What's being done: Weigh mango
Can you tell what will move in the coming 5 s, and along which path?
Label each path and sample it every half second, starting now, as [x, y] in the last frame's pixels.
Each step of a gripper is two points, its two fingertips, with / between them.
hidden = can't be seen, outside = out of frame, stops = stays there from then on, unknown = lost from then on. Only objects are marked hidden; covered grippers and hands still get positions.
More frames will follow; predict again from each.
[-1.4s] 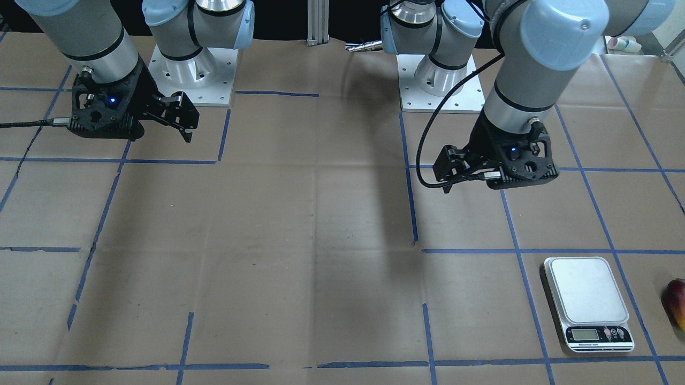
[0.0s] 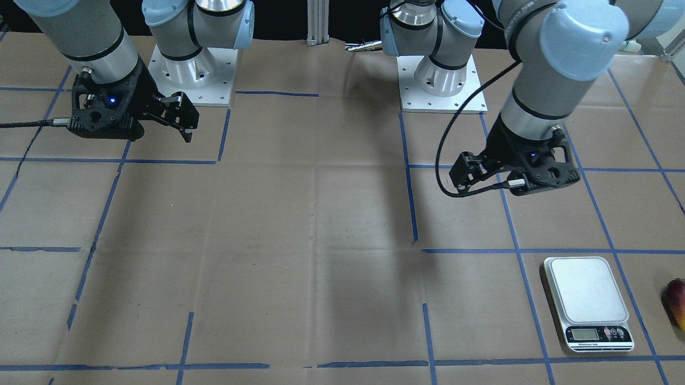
red-yellow mango: [680, 305] [680, 305] [680, 305] [680, 305] [659, 301] [639, 296] [618, 292] [601, 290] [594, 290] stops
robot's left gripper: [508, 186]/[462, 194] [608, 214]/[567, 225] outside/[668, 282] outside/[681, 313] outside/[674, 313] [684, 306]/[660, 310] [611, 294]/[585, 294] [605, 296]/[579, 296] [624, 292]/[582, 294] [544, 222]/[492, 226] [482, 181]/[427, 182]

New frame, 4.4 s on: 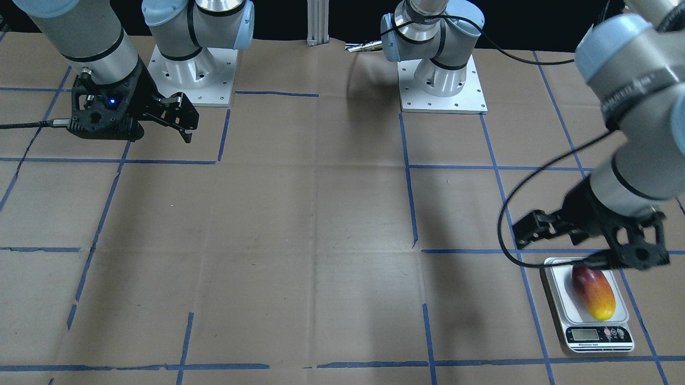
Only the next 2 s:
robot's left gripper: [569, 243]/[519, 247] [486, 184]/[431, 186] [475, 173]/[422, 174] stops

